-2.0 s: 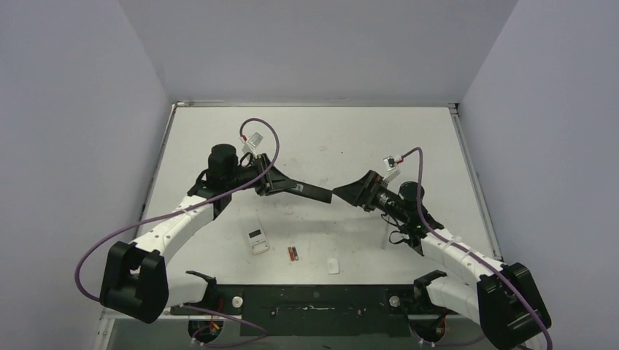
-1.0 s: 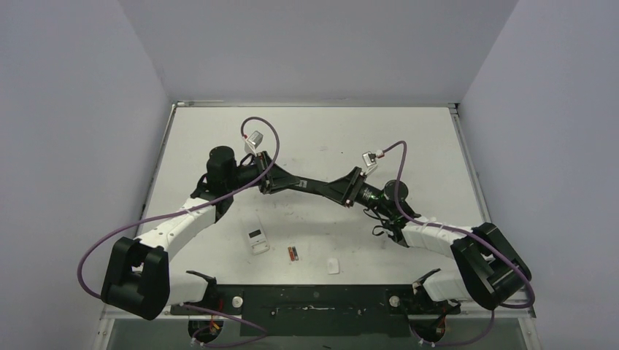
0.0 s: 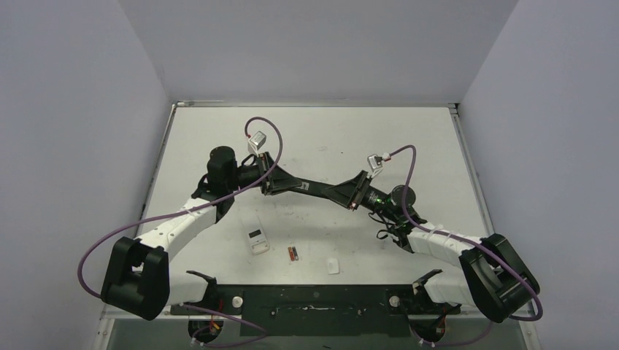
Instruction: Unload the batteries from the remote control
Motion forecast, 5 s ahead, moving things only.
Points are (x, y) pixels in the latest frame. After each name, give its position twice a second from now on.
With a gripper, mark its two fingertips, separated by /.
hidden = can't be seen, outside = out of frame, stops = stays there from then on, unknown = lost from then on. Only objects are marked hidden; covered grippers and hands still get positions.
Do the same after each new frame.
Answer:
black remote control: (310, 188) (306, 185) (305, 183) (306, 183) (308, 186) (308, 188) (307, 191) (306, 195) (305, 201) stops
black battery cover: (328, 191) (324, 189) (323, 187) (325, 187) (327, 189) (326, 192) (325, 195) (323, 201) (321, 209) stops
robot's left gripper: (300, 183)/(301, 182) (295, 179)/(295, 178) (295, 179)/(296, 178) (297, 179)/(297, 178) (299, 181)/(299, 180) (296, 179)/(297, 178) (295, 183)/(296, 182) (294, 189)/(295, 188) (296, 197)/(297, 196) stops
robot's right gripper: (323, 191)/(324, 192) (330, 187)/(330, 189) (322, 189)/(322, 191) (325, 190)/(325, 190) (328, 192)/(327, 192) (335, 190)/(334, 191) (333, 185)/(339, 185) (318, 207)/(334, 190) (318, 222)/(332, 201) (318, 221)/(328, 204) (320, 218)/(326, 208)

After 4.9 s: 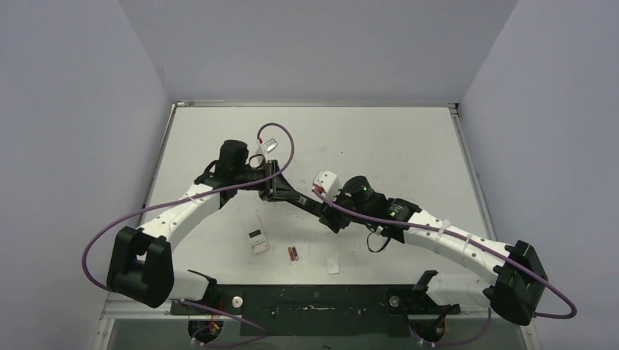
black battery cover: (323, 212) (324, 212) (324, 213) (324, 215) (331, 218) (343, 221) (356, 238) (359, 241) stops
robot's right gripper: (320, 218)/(326, 208) (321, 218)/(327, 208) (321, 219)/(327, 210) (321, 223)/(326, 213) (324, 219)/(330, 211) (337, 219)/(345, 214) (348, 237)/(358, 237) (355, 242)/(366, 242) (353, 242)/(367, 242) (327, 222)/(345, 213) (311, 225)/(322, 208)

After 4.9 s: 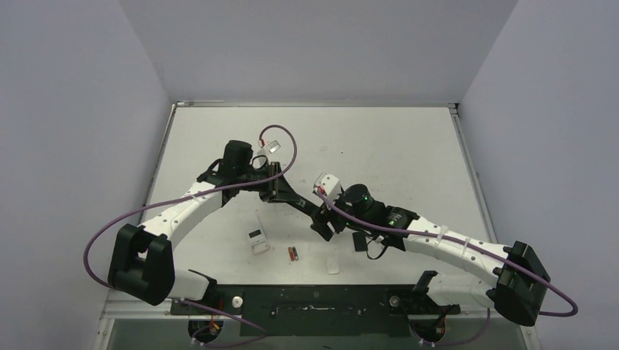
black remote control: (306, 206) (307, 207) (306, 208) (306, 215) (308, 227) (304, 229) stops
robot's left gripper: (299, 199)/(300, 199) (300, 200)/(301, 200) (298, 200)/(302, 199) (280, 196)/(292, 191) (260, 195)/(272, 187) (254, 200)/(266, 192) (258, 205)/(268, 197) (258, 205)/(269, 198) stops
robot's right gripper: (311, 225)/(323, 209) (314, 221)/(320, 211) (315, 220)/(320, 211) (314, 224)/(321, 217) (318, 237)/(323, 229) (314, 237)/(316, 227) (315, 237)/(316, 223) (315, 234)/(317, 216) (360, 200)/(386, 203) (376, 227)/(392, 236) (378, 238)/(387, 242)

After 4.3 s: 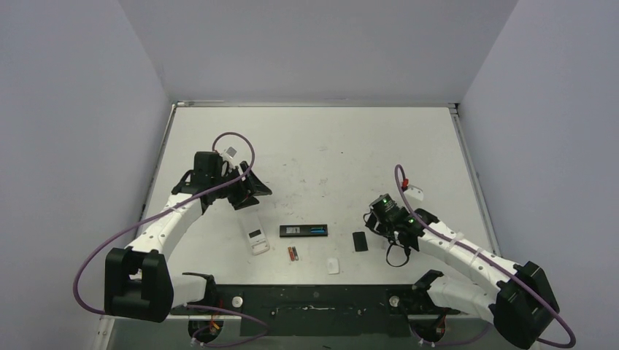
thin clear-handled screwdriver: hidden hidden hidden (355, 194) (342, 201) (325, 210) (317, 213) (315, 212) (315, 209) (314, 206) (313, 199)
robot's left gripper: (260, 200)/(270, 192) (261, 202)/(270, 194) (262, 202)/(271, 195) (268, 200)/(276, 194) (287, 196)/(295, 192) (298, 194)/(303, 192) (304, 195)/(306, 194) (307, 191)/(307, 191) (307, 191)/(307, 191) (304, 186)/(304, 186) (297, 176)/(297, 176)
robot's right gripper: (373, 223)/(394, 234) (379, 236)/(389, 242) (380, 239)/(384, 240) (367, 217)/(369, 218) (332, 220)/(334, 219) (325, 227)/(325, 226) (322, 224)/(323, 223) (320, 224)/(321, 223) (319, 223)/(319, 222) (316, 218)/(326, 208) (317, 207)/(321, 201)

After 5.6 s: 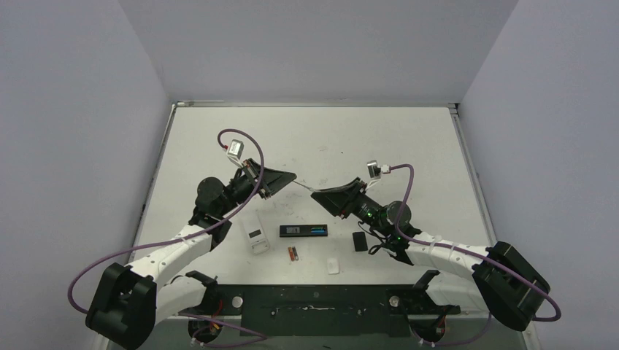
thin clear-handled screwdriver: (311, 189) (311, 190) (309, 190) (309, 190) (309, 189) (309, 189) (309, 189) (309, 189) (316, 190) (328, 191) (339, 193)
robot's left gripper: (296, 174)/(296, 174) (295, 176)/(295, 176) (295, 175)/(295, 175) (295, 175)/(295, 175) (295, 175)/(295, 175) (295, 175)/(295, 175) (295, 175)/(295, 175) (295, 174)/(295, 174) (295, 180)/(297, 176) (280, 186)/(290, 177) (268, 201)/(288, 191)
robot's right gripper: (314, 194)/(315, 192) (315, 193)/(316, 191) (312, 193)/(313, 192) (312, 194)/(312, 193) (312, 193)/(312, 192) (313, 193)/(313, 192) (313, 193)/(314, 192) (313, 193)/(313, 193) (315, 195)/(315, 194) (319, 190)/(320, 190) (334, 185)/(336, 185)

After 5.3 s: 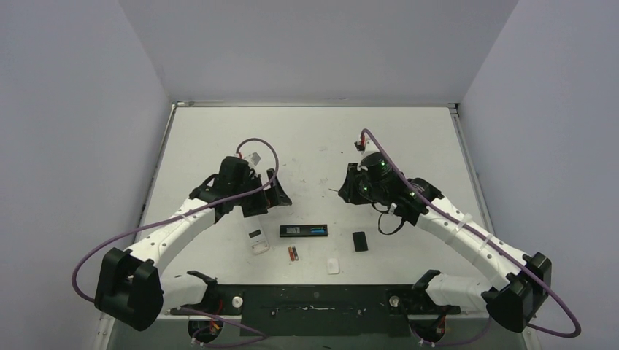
thin clear-handled screwdriver: (345, 193) (343, 208) (338, 219) (342, 219) (342, 217) (341, 219) stops
robot's left gripper: (269, 210)/(290, 202) (264, 215)/(287, 209) (270, 220)/(293, 216) (277, 226)/(296, 223) (278, 230)/(295, 226) (282, 232)/(294, 230) stops
robot's right gripper: (340, 193)/(342, 192) (333, 214)/(335, 213) (334, 221)/(336, 220) (334, 222)/(336, 221) (333, 218)/(336, 218) (332, 221)/(335, 220) (331, 226)/(333, 225) (333, 228)/(335, 228) (332, 229)/(335, 228) (332, 228)/(335, 227) (333, 223)/(335, 223)

